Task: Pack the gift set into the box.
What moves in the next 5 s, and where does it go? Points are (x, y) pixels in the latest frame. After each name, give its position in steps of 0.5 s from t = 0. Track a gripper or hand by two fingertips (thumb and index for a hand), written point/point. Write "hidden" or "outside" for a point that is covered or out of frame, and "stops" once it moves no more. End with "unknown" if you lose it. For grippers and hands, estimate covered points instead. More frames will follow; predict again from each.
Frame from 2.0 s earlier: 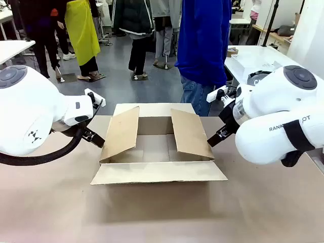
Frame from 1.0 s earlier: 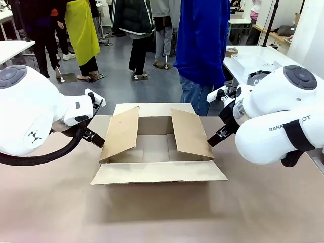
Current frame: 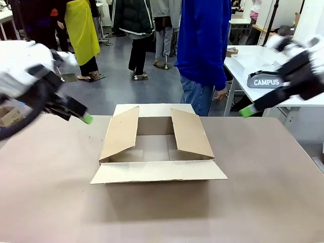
gray CAMPUS pencil case: (266, 80) (266, 80) (266, 80) (267, 76) (271, 64) (274, 53) hidden hidden hidden hidden hidden
hand on the left: (215, 98)/(220, 99) (215, 98)/(220, 99) (244, 79)/(250, 78) (270, 73)/(277, 72) (271, 61)/(277, 59) (272, 50)/(277, 46) outside outside outside outside outside
robot's left gripper: (91, 122)/(72, 118) outside outside outside outside (58, 99)/(46, 113) (64, 99)/(50, 114) (128, 108)/(104, 117) (141, 120)/(116, 121) (145, 128)/(120, 126) (141, 132)/(117, 127)
robot's right gripper: (257, 109)/(243, 113) outside outside outside (321, 110)/(310, 91) (241, 122)/(220, 117) (213, 125)/(190, 125) (192, 136)/(166, 137) stops

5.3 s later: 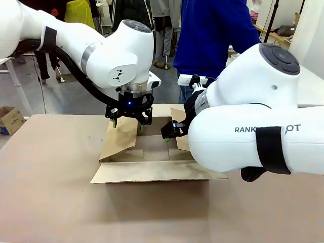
hand on the left: outside outside outside outside outside outside outside outside outside (254, 50)/(258, 48) (243, 50)/(247, 49)
robot's left gripper: (141, 130)/(117, 126) (132, 118)/(107, 114) (112, 107)/(86, 104) (92, 106)/(64, 108) (84, 120)/(59, 128) (76, 128)/(57, 140) (77, 125)/(57, 136) stops
robot's right gripper: (191, 137)/(165, 139) (191, 137)/(165, 139) (191, 137)/(165, 139) (191, 137)/(165, 139) (191, 137)/(165, 139) (191, 137)/(165, 139) (192, 136)/(166, 138) (198, 118)/(170, 122) (185, 135)/(159, 139) (200, 131)/(176, 137) (209, 119)/(184, 123)

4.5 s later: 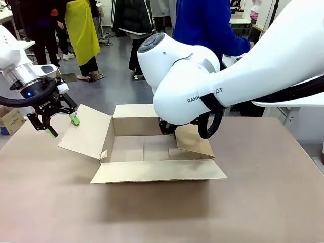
white plastic basket: (253, 66) hidden hidden (242, 56) (236, 59) (225, 67) (211, 73) (190, 78) (170, 83) (157, 94) (156, 114)
gray CAMPUS pencil case: hidden hidden hidden (242, 53) (234, 56) (222, 62) (207, 68) (186, 72) (165, 76) (152, 87) (151, 108)
white tissue pack: hidden hidden hidden hidden hidden hidden (211, 76) (185, 80) (158, 84) (142, 97) (142, 120)
black marker pen: hidden hidden hidden hidden hidden hidden hidden hidden hidden (187, 106) (186, 125)
hand on the left: (254, 50)/(258, 48) (243, 50)/(247, 49) outside (238, 55)/(240, 60) (229, 58)/(231, 64) (212, 63)/(215, 70) (190, 65)/(193, 74) (165, 67)/(165, 73) (140, 68)/(136, 73) (128, 71)/(123, 75) (136, 77)/(134, 81)
hand on the right: outside outside outside (238, 46)/(244, 48) (238, 48)/(244, 50) (236, 53)/(241, 55) (229, 58)/(234, 62) (216, 64)/(221, 70) (203, 70)/(207, 77) (193, 77)/(195, 84) (186, 83)/(186, 89)
robot's right gripper: (200, 131)/(176, 137) (209, 119)/(184, 123) (232, 114)/(204, 116) (245, 130)/(219, 124) stops

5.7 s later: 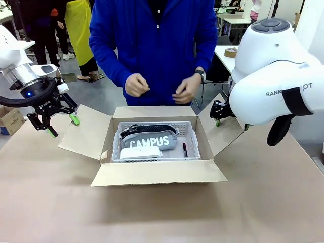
brown cardboard box: (155, 143) (155, 143) (156, 143) (156, 143) (156, 143) (157, 147) (157, 147) (157, 150) (157, 150) (153, 150) (154, 152)
hand on the left: (147, 86)/(149, 90) outside outside outside (104, 103)/(106, 107) (114, 112)/(115, 123) (114, 110)/(121, 130) (80, 142)/(105, 152) (110, 140)/(114, 151) (123, 138)/(110, 158) (132, 127)/(116, 143)
hand on the right: (177, 92)/(173, 96) (183, 99)/(181, 102) (189, 105)/(189, 109) (194, 111)/(197, 115) (199, 105)/(206, 108) (191, 111)/(193, 120) (188, 117)/(193, 121) (188, 120)/(205, 128) (188, 120)/(170, 115) (166, 120)/(174, 119) (173, 123)/(182, 128)
robot's left gripper: (77, 125)/(57, 136) (67, 107)/(55, 118) outside/(16, 100) (4, 88)/(35, 104) outside/(17, 100) outside/(19, 101) stops
robot's right gripper: (244, 130)/(218, 125) (231, 106)/(206, 98) (282, 95)/(280, 65) (303, 109)/(308, 77) (303, 103)/(308, 69) stops

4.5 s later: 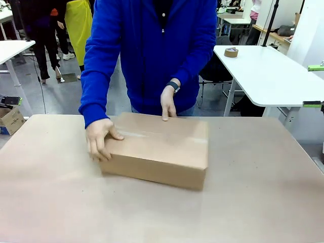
hand on the left: (123, 138)/(110, 158) (132, 127)/(116, 143) (141, 117)/(122, 129) (143, 114)/(123, 126) (144, 114)/(123, 126) (144, 115)/(123, 126) (143, 115)/(123, 126) (143, 115)/(123, 126) (143, 115)/(124, 126) (143, 115)/(124, 126) (146, 114)/(129, 123)
hand on the right: (166, 120)/(174, 119) (173, 123)/(182, 128) (181, 126)/(191, 137) (181, 124)/(192, 136) (180, 120)/(192, 133) (180, 118)/(191, 130) (180, 117)/(190, 129) (180, 117)/(190, 128) stops
robot's left gripper: outside/(19, 101) outside/(19, 101) outside/(19, 101) (65, 111)/(83, 113) (77, 125)/(93, 116) (93, 122)/(105, 112) (119, 131)/(124, 115) (134, 140)/(138, 122) (137, 142)/(141, 126) stops
robot's right gripper: (304, 104)/(308, 70) (304, 104)/(308, 70) (303, 104)/(307, 70) (219, 107)/(212, 89) (200, 121)/(194, 118) (183, 125)/(185, 137) (167, 119)/(169, 138) (167, 126)/(168, 141) (170, 127)/(171, 140) (175, 127)/(176, 139) (175, 127)/(176, 139)

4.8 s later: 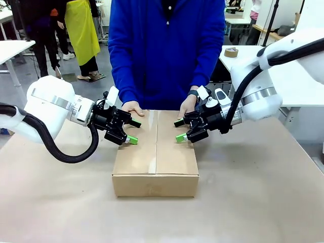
brown tape roll: (231, 52) (231, 52) (231, 52) (231, 52) (232, 52) (237, 55) (207, 71) (178, 80) (167, 77) (162, 88) (160, 92)
hand on the left: (143, 115)/(124, 126) (151, 113)/(138, 120) (158, 110)/(152, 115) outside (184, 101)/(190, 103) (212, 75)/(214, 83) (196, 70)/(195, 77) (165, 68)/(163, 72) (152, 51)/(149, 55) (157, 167)/(152, 172) (157, 189)/(153, 194)
hand on the right: (180, 118)/(191, 129) (184, 115)/(192, 122) (188, 112)/(192, 116) (219, 71)/(224, 70) (223, 56)/(235, 53) (232, 52)/(242, 53) (204, 65)/(212, 67) (176, 70)/(180, 74) (167, 64)/(165, 72) (161, 84)/(170, 96) (159, 91)/(169, 100)

